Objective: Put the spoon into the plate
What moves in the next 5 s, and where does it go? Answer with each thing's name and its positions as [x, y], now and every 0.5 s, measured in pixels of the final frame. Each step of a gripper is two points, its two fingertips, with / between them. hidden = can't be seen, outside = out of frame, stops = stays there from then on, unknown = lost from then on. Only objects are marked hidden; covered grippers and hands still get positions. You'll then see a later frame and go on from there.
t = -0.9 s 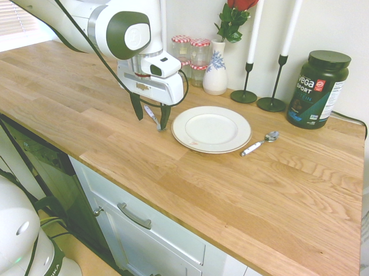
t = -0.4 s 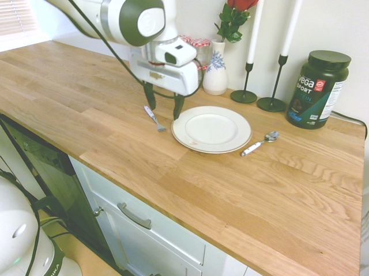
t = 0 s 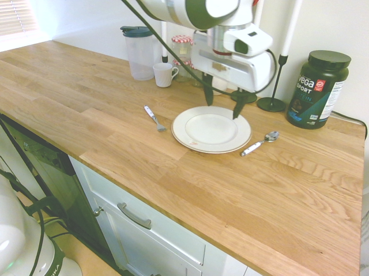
white-handled spoon: [261, 143] [261, 143] [261, 143] [261, 143] [261, 143] [262, 144] [264, 148] [279, 123] [231, 105] [210, 116] [206, 126]
gripper: [239, 118]/[215, 105] [272, 145]/[249, 130] [274, 157]/[252, 141] [272, 157]/[251, 142] [270, 158]/[251, 143] [266, 154]/[255, 145] [263, 151]/[259, 148] [276, 129]/[275, 128] [228, 102]/[227, 102] [206, 120]/[205, 119] [203, 127]/[202, 127]

